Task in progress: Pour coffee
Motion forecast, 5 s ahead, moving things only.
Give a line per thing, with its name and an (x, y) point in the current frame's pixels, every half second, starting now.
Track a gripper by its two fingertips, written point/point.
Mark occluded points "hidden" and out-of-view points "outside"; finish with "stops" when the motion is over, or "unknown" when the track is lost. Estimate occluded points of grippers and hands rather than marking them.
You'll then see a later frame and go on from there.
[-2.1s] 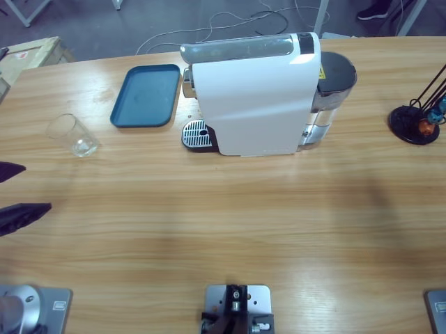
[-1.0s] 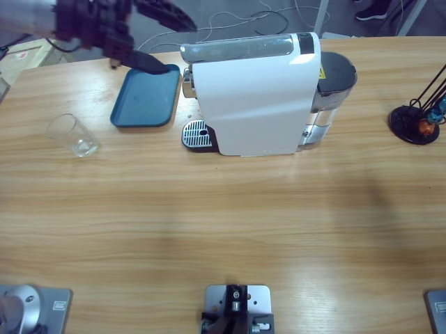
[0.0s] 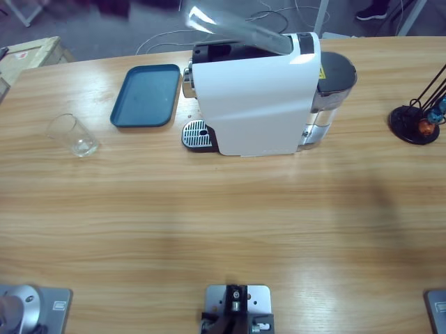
silver coffee machine lever: (238, 30) (288, 24) stops
blue coffee capsule: (443, 104) (443, 104) (443, 104) (443, 104) (443, 103) (443, 102) hidden hidden (177, 6) (199, 27) (216, 41)
left gripper: (185, 1)/(181, 8) (88, 111)/(118, 133) (83, 109)/(120, 137) (79, 107)/(120, 139) (78, 106)/(120, 138) (79, 109)/(120, 142) (81, 112)/(122, 144) (75, 106)/(117, 138) (59, 99)/(102, 133) (50, 95)/(92, 126) (50, 95)/(93, 127)
right gripper: outside outside (439, 97)/(431, 109) (441, 98)/(433, 110) (443, 98)/(436, 110) (444, 97)/(438, 109) outside outside (187, 4)/(187, 18) (205, 25)/(204, 42) (220, 40)/(217, 56)

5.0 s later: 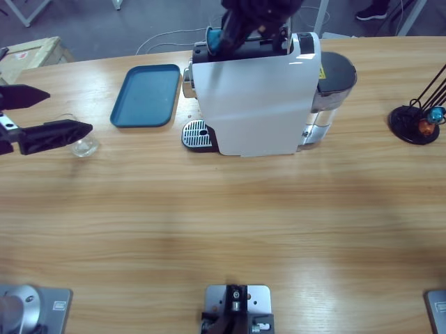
silver coffee machine lever: (288, 24) (288, 24) (288, 24) (288, 24) (278, 23) (243, 37) (236, 43) (237, 47) stops
left gripper: (50, 95)/(93, 127) (52, 99)/(94, 130) (52, 103)/(94, 135) (49, 106)/(90, 140) (45, 111)/(86, 144) (37, 110)/(78, 143) (23, 101)/(65, 132) (6, 90)/(51, 120) (28, 104)/(64, 122) (48, 119)/(77, 127) (56, 121)/(83, 128)
right gripper: (220, 40)/(217, 56) (218, 45)/(215, 58) (203, 39)/(196, 61) outside outside (200, 31)/(200, 42) (210, 20)/(225, 31) (222, 7)/(256, 16) (331, 48)/(312, 74) (401, 95)/(343, 131) (405, 106)/(349, 141)

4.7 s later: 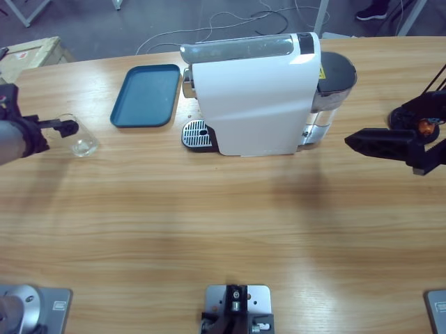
clear glass cup: (72, 135) (72, 134) (86, 130) (135, 123) (185, 123) (190, 120) stops
left gripper: (50, 120)/(78, 127) (61, 121)/(86, 129) (81, 118)/(106, 131) (132, 109)/(154, 133) (185, 107)/(199, 135) (180, 102)/(197, 129) (145, 103)/(169, 132) (102, 112)/(133, 145) (97, 114)/(129, 146) stops
right gripper: (401, 106)/(344, 141) (409, 106)/(352, 141) (418, 108)/(388, 146) (427, 112)/(445, 153) outside outside outside outside outside (307, 26)/(305, 31) (308, 25)/(306, 29)

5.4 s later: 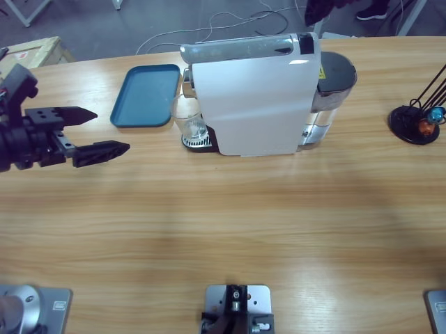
left gripper: (98, 115)/(130, 146) (101, 118)/(133, 148) (101, 118)/(133, 148) (101, 118)/(133, 148) (103, 119)/(135, 149) (104, 118)/(135, 150) (105, 119)/(136, 150) (107, 120)/(138, 151) stops
right gripper: (308, 23)/(306, 27) (306, 25)/(304, 29) (305, 29)/(303, 33) outside (295, 28)/(293, 32) (291, 43)/(289, 47) (295, 34)/(293, 38) (300, 24)/(298, 28) (305, 21)/(303, 25) (318, 22)/(313, 29) (367, 58)/(346, 78)

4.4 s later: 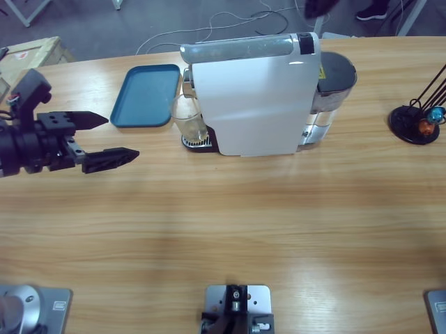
clear glass cup: (190, 120) (190, 120) (190, 120) (190, 120) (190, 120) (190, 120) (190, 120) (190, 120) (190, 120) (190, 120) (148, 94)
left gripper: (109, 120)/(139, 152) (109, 121)/(140, 153) (109, 122)/(140, 154) (110, 123)/(140, 155) (110, 123)/(140, 156) (117, 122)/(146, 155) (146, 104)/(171, 138) (170, 94)/(192, 127) (182, 99)/(202, 129) (186, 101)/(203, 125) (138, 75)/(161, 95)
right gripper: (308, 15)/(306, 19) (357, 51)/(340, 68) (407, 88)/(373, 117) (445, 117)/(400, 157) (445, 119)/(398, 158) (443, 124)/(395, 163) (439, 132)/(393, 170) (436, 138)/(391, 176) (433, 142)/(389, 180) (427, 144)/(383, 181) (423, 141)/(378, 179)

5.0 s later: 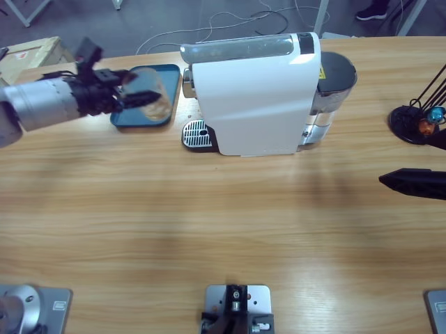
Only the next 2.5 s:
clear glass cup: (148, 94) (142, 90) (136, 86) stops
left gripper: (138, 75)/(161, 95) (133, 74)/(154, 88) (128, 73)/(147, 80) (113, 93)/(134, 106) (95, 120)/(120, 140) (77, 146)/(106, 175)
right gripper: (423, 141)/(378, 179) (415, 140)/(371, 177) (407, 139)/(364, 176) (417, 145)/(383, 182) (432, 153)/(410, 189) (445, 160)/(436, 197)

